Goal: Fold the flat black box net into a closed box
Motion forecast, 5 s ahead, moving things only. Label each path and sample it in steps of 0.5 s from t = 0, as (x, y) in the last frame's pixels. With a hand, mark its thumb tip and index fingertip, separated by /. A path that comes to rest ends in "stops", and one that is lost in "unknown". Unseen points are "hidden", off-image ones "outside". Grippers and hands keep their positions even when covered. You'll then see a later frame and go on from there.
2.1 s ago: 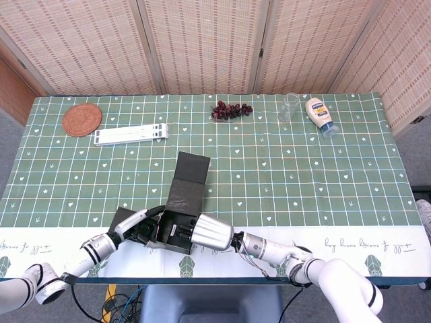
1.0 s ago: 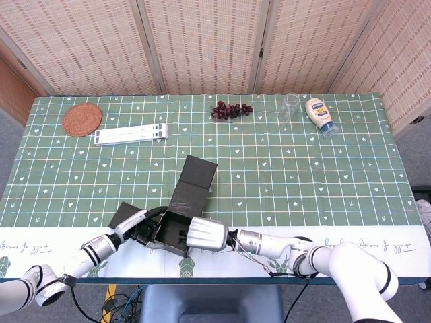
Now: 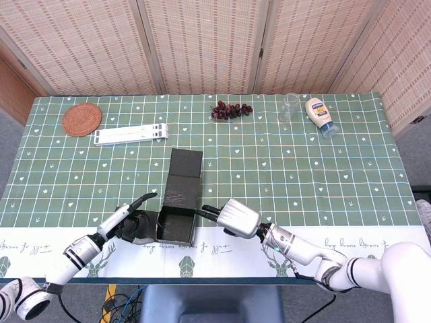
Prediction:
black cardboard box: (175, 206) (174, 205) (171, 205) (168, 205) (170, 192) (167, 185) (166, 186) (166, 186) (163, 185) (163, 181) (177, 175)
left robot hand: (152, 240)/(157, 194) (146, 240)/(149, 192) (143, 243)/(146, 194) (140, 243)/(143, 194) (141, 245)/(145, 196) (138, 243)/(141, 195) (139, 244)/(143, 195) (136, 244)/(140, 195) (130, 242)/(133, 193) (119, 235)/(117, 185) (96, 219)/(82, 167)
right robot hand: (224, 231)/(195, 211) (230, 240)/(205, 203) (203, 243)/(187, 200) (202, 239)/(189, 196) (202, 239)/(195, 195) (199, 221)/(188, 178) (201, 230)/(196, 186) (194, 231)/(194, 188) (181, 226)/(186, 185) (182, 218)/(187, 182) (194, 213)/(205, 177)

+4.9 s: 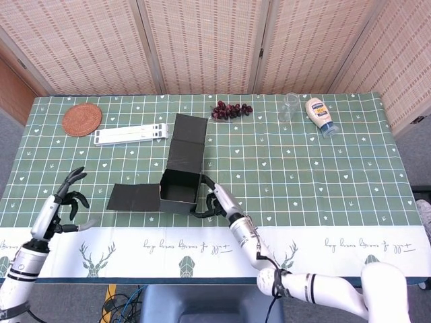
black cardboard box: (174, 175) (187, 175) (181, 188) (176, 192) (172, 196) (176, 195) (180, 195) (183, 196) (185, 198) stops
left robot hand: (96, 221)/(84, 168) (98, 214)/(75, 166) (123, 223)/(109, 165) (129, 221)/(114, 161) (131, 221)/(117, 159) (143, 221)/(134, 168) (155, 223)/(153, 179) (167, 229)/(172, 195) (170, 234)/(179, 203) (173, 239)/(184, 211) (174, 242)/(185, 217)
right robot hand: (191, 212)/(201, 177) (207, 215)/(220, 178) (202, 227)/(215, 190) (197, 233)/(207, 194) (192, 237)/(201, 199) (193, 236)/(201, 198) (195, 234)/(200, 198) (199, 233)/(202, 198) (202, 234)/(203, 199) (206, 236)/(204, 199) (209, 238)/(205, 199)

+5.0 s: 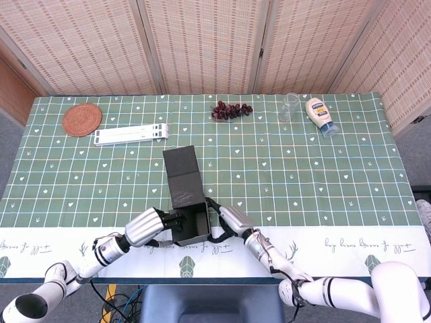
black cardboard box: (187, 199) (189, 199) (171, 206) (163, 215) (164, 211) (174, 199) (181, 193) (181, 192) (181, 192) (181, 192) (182, 189)
left robot hand: (174, 242)/(185, 217) (176, 245)/(187, 223) (176, 245)/(186, 224) (175, 244)/(185, 227) (172, 240)/(180, 219) (170, 234)/(181, 211) (162, 227)/(172, 195) (154, 230)/(153, 189) (157, 242)/(149, 198) (173, 238)/(164, 197) (177, 233)/(166, 194)
right robot hand: (209, 238)/(205, 199) (212, 237)/(208, 197) (214, 223)/(206, 195) (216, 218)/(206, 192) (215, 215)/(205, 189) (216, 222)/(205, 197) (222, 226)/(211, 200) (232, 211)/(221, 182) (239, 200)/(230, 168) (245, 200)/(236, 169) (248, 199)/(240, 168)

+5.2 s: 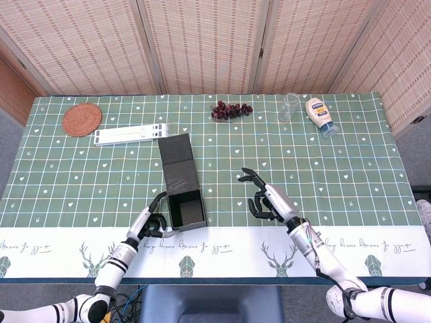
black cardboard box: (182, 187) (185, 186) (178, 176) (193, 191) (204, 211) (206, 226) (199, 219) (191, 215) (188, 213) (187, 210) (185, 203)
left robot hand: (178, 231)/(166, 192) (180, 229)/(170, 198) (172, 225)/(162, 189) (180, 241)/(175, 202) (189, 250)/(185, 210) (190, 245)/(187, 208) (183, 232)/(178, 197) (173, 227)/(163, 187) (162, 226)/(148, 186) (129, 211)/(112, 171) (110, 201)/(88, 160)
right robot hand: (250, 199)/(242, 168) (252, 198)/(245, 168) (251, 194)/(247, 165) (226, 198)/(226, 160) (202, 202)/(205, 160) (185, 211)/(187, 163) (189, 220)/(182, 175) (194, 221)/(181, 184) (195, 223)/(181, 188) (201, 224)/(181, 192) (199, 219)/(182, 196)

